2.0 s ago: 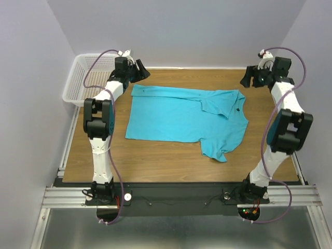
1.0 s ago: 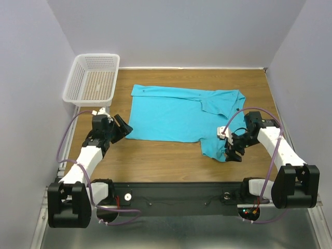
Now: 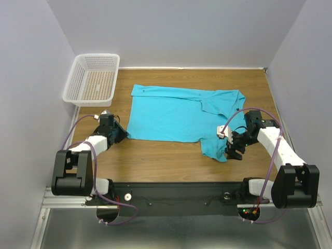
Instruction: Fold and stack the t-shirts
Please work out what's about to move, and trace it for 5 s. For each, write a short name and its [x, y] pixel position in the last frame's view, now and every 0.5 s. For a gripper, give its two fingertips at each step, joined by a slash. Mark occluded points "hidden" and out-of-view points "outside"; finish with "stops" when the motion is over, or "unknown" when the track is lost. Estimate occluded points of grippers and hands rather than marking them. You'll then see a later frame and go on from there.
turquoise t-shirt: [189, 118] [189, 118] [189, 118] [189, 118] [189, 118] [189, 116] [189, 115] [189, 113] [189, 111] stops
left gripper: [128, 134]/[126, 137] [128, 132]/[127, 133] [128, 131]/[127, 133] [128, 131]/[127, 133] [129, 131]/[128, 133] [128, 130]/[127, 131] [127, 125]/[126, 127] [126, 121]/[125, 123] [126, 117]/[125, 118] [127, 112]/[126, 113] [128, 110]/[127, 111]
right gripper: [227, 158]/[242, 160] [229, 156]/[245, 159] [228, 155]/[242, 157] [226, 152]/[236, 155] [225, 143]/[229, 146] [228, 134]/[230, 136] [230, 129]/[232, 131] [232, 123]/[234, 125] [232, 119]/[234, 121] [230, 116]/[232, 118] [230, 115]/[232, 116]

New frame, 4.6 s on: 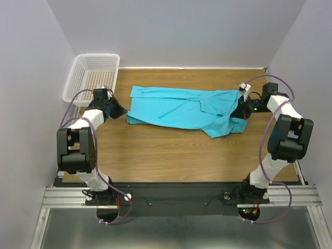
left gripper: [128, 111]/[127, 113] [128, 110]/[127, 111] [129, 108]/[128, 109] [131, 106]/[130, 108] [132, 106]/[130, 108] [133, 106]/[130, 108] [133, 94]/[128, 97] [131, 98]/[126, 102] [129, 106]/[125, 112] [128, 112]/[124, 120] [129, 113]/[125, 121]
right gripper: [230, 116]/[232, 117] [230, 115]/[232, 116] [230, 114]/[232, 115] [230, 115]/[232, 116] [230, 115]/[232, 117] [230, 115]/[232, 117] [232, 112]/[234, 114] [230, 116]/[235, 118] [228, 123]/[236, 124] [226, 127]/[236, 129] [224, 124]/[231, 125]

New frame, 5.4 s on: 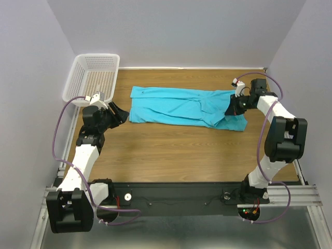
right gripper: [225, 114]/[227, 115] [222, 111]/[224, 112] [219, 108]/[221, 110] [216, 109]/[218, 110] [211, 115]/[214, 116] [210, 103]/[214, 104] [208, 99]/[215, 99] [207, 104]/[213, 104] [207, 103]/[211, 103] [205, 96]/[210, 96] [214, 93]/[220, 94]

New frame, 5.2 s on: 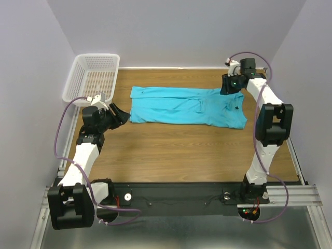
left gripper: [130, 115]/[125, 122] [131, 116]/[126, 124] [132, 117]/[127, 125] [132, 117]/[127, 125] [132, 117]/[127, 125] [134, 120]/[128, 126] [140, 125]/[134, 128] [136, 120]/[132, 122] stops
right gripper: [220, 94]/[227, 94] [224, 100]/[230, 100] [228, 102]/[232, 102] [231, 98]/[235, 98] [231, 103]/[236, 103] [236, 115]/[242, 115] [239, 119]/[246, 120] [238, 119]/[246, 120] [238, 123]/[245, 124] [238, 125]/[244, 126] [239, 127]/[243, 127]

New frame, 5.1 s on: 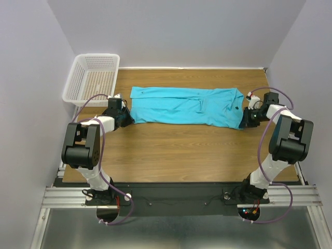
turquoise t-shirt: [188, 107] [189, 109] [189, 112] [190, 114] stops
left gripper: [134, 121]/[133, 122] [134, 126]/[132, 127] [133, 130]/[131, 132] [133, 124]/[130, 128] [133, 118]/[128, 124] [136, 106]/[131, 110] [137, 101]/[132, 104] [138, 101]/[133, 103] stops
right gripper: [239, 127]/[243, 128] [243, 128]/[246, 129] [247, 129]/[250, 130] [250, 121]/[255, 123] [252, 113]/[259, 116] [243, 100]/[251, 102] [237, 90]/[245, 91] [235, 89]/[243, 91] [234, 92]/[241, 93] [234, 95]/[238, 96] [235, 95]/[238, 96]

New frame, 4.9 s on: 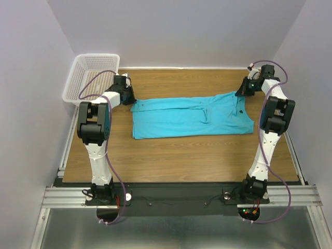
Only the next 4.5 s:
left gripper: [136, 101]/[134, 103] [135, 101]/[133, 102] [134, 101]/[133, 102] [134, 100]/[132, 102] [134, 97]/[131, 101] [132, 91]/[130, 97] [130, 84]/[128, 94] [129, 94]/[126, 105] [130, 98]/[127, 108] [132, 102]/[128, 112]
right gripper: [235, 95]/[238, 96] [237, 95]/[240, 96] [240, 90]/[242, 91] [242, 91]/[245, 92] [243, 96]/[248, 97] [245, 108]/[250, 109] [246, 119]/[252, 120] [246, 122]/[252, 122] [247, 123]/[251, 123] [248, 123]/[251, 124]

